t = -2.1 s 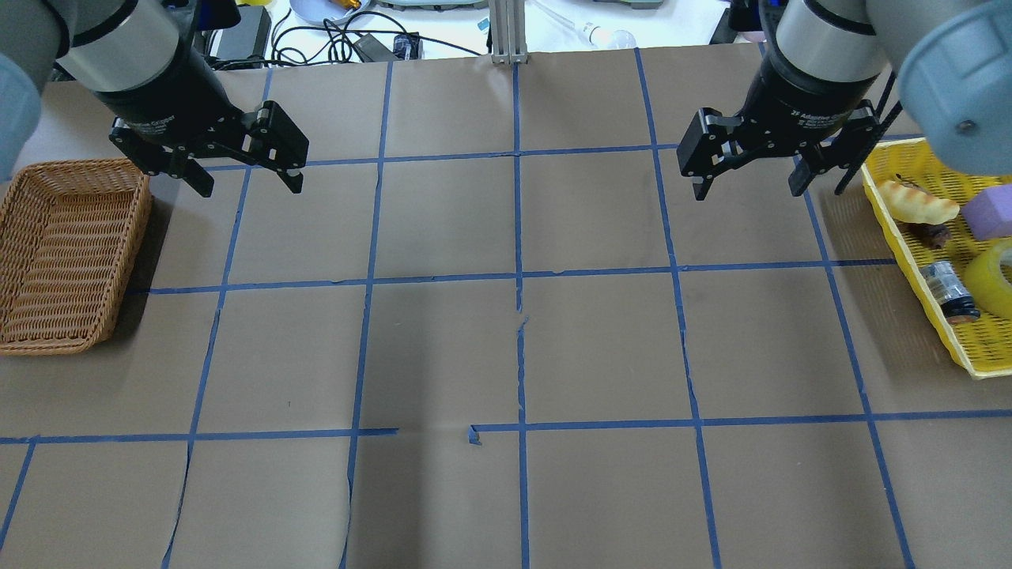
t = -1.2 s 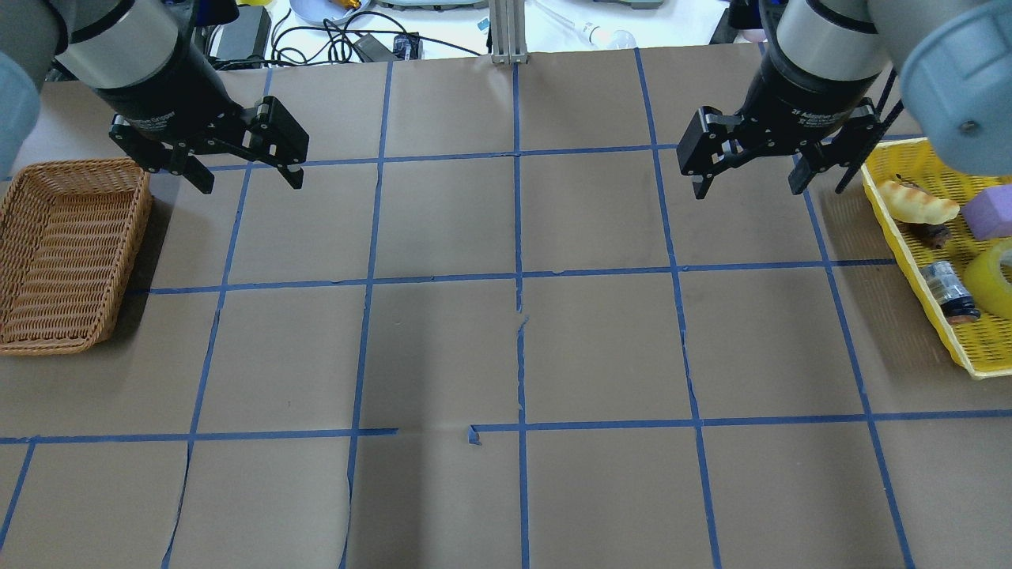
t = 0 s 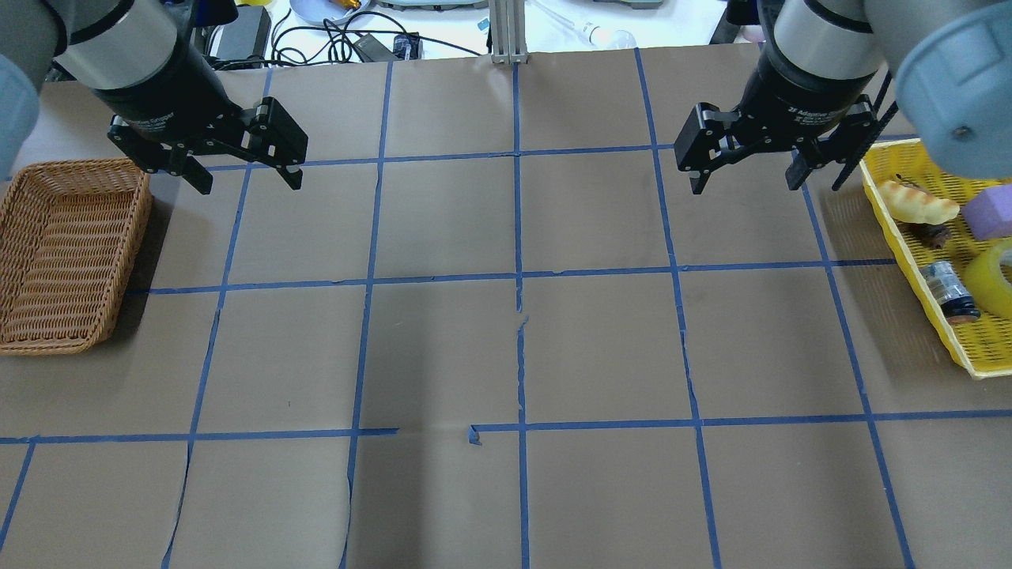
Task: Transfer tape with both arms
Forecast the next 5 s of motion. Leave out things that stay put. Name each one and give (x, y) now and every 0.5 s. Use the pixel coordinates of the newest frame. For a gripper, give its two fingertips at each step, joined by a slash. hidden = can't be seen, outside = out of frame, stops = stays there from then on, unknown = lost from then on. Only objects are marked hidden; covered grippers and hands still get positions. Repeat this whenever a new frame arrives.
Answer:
robot's right gripper: (698, 187)/(787, 183) (698, 188)/(786, 185) (698, 188)/(786, 184) (701, 188)/(789, 184) (756, 191)/(840, 183) (926, 192)/(1000, 170) outside (1007, 293)/outside (1002, 308)/outside (995, 313)/outside (1003, 307)/outside

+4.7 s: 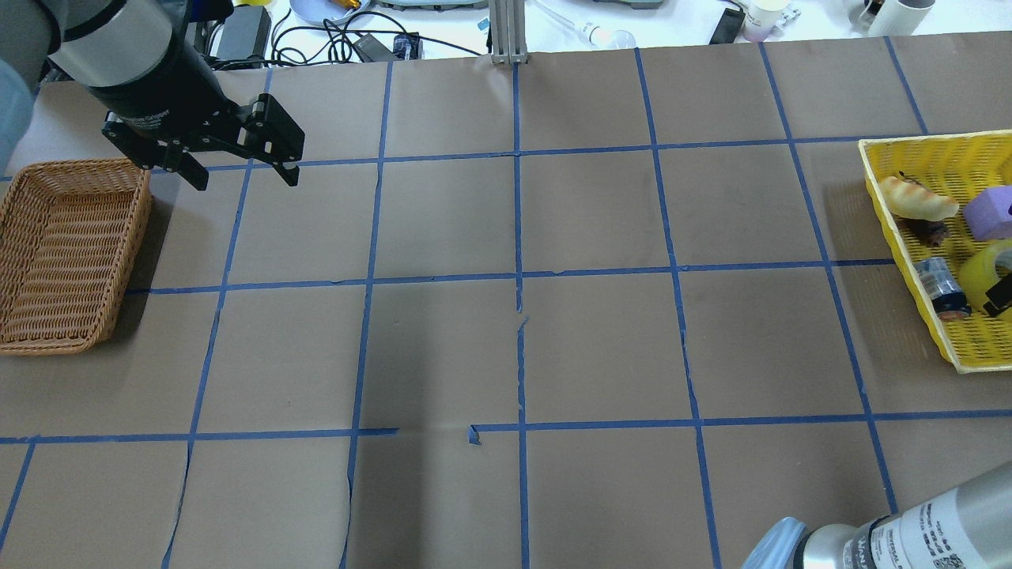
yellow tape roll: (995, 278) (995, 279) (995, 280) (995, 280) (986, 269) (965, 245) (944, 220) (849, 202) (639, 195) (545, 210) (521, 224)
robot's right gripper: (998, 311)/outside (1005, 302)/outside (996, 297)/outside (983, 306)/outside (985, 309)/outside (1008, 311)/outside outside (774, 195)/(789, 194) (584, 184)/(597, 185) (514, 196)/(526, 200) (491, 213)/(502, 217)

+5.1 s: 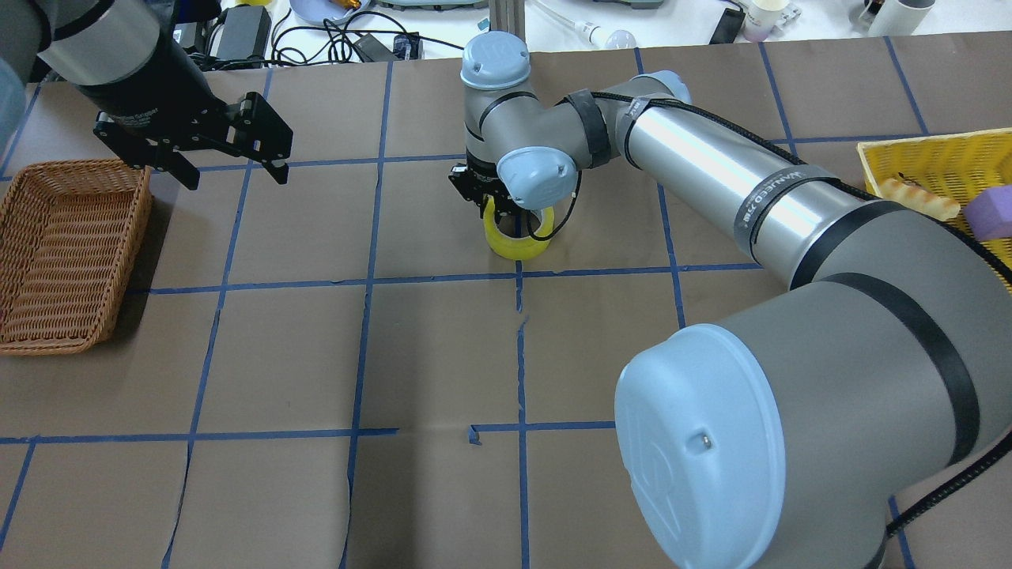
yellow tape roll: (517, 226) (516, 226) (516, 226) (516, 226) (516, 226) (489, 206) (459, 183) (360, 172) (155, 178) (66, 217) (66, 240)
robot's left gripper: (200, 184)/(282, 177) (210, 183)/(290, 175) (275, 180)/(346, 171) (391, 189)/(451, 178) (448, 208)/(501, 201) (481, 225)/(501, 223) (473, 207)/(485, 205) (338, 153)/(352, 152) (120, 161)/(133, 163) (8, 212)/(19, 216) (40, 232)/(50, 235)
robot's right gripper: (489, 214)/(500, 218) (469, 195)/(509, 209) (522, 144)/(584, 155) (652, 163)/(726, 174) (681, 191)/(760, 202) (700, 194)/(784, 201) (707, 186)/(793, 192) stops

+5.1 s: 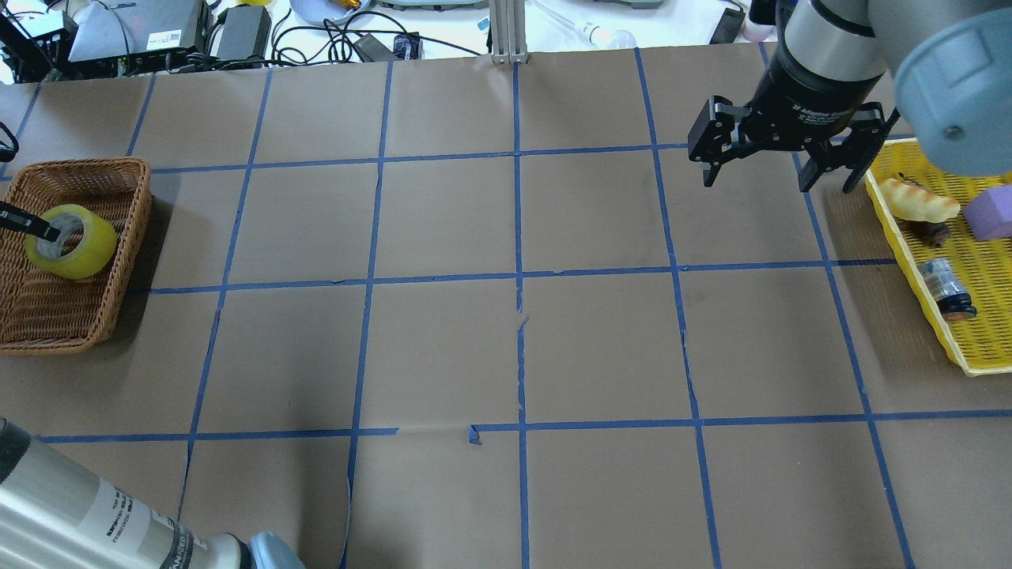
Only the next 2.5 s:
robot's left gripper: (42, 231)/(53, 235) (50, 187)/(85, 199) (170, 139)/(219, 141) (259, 161)/(324, 160) (235, 188)/(305, 185) (227, 194)/(301, 189)

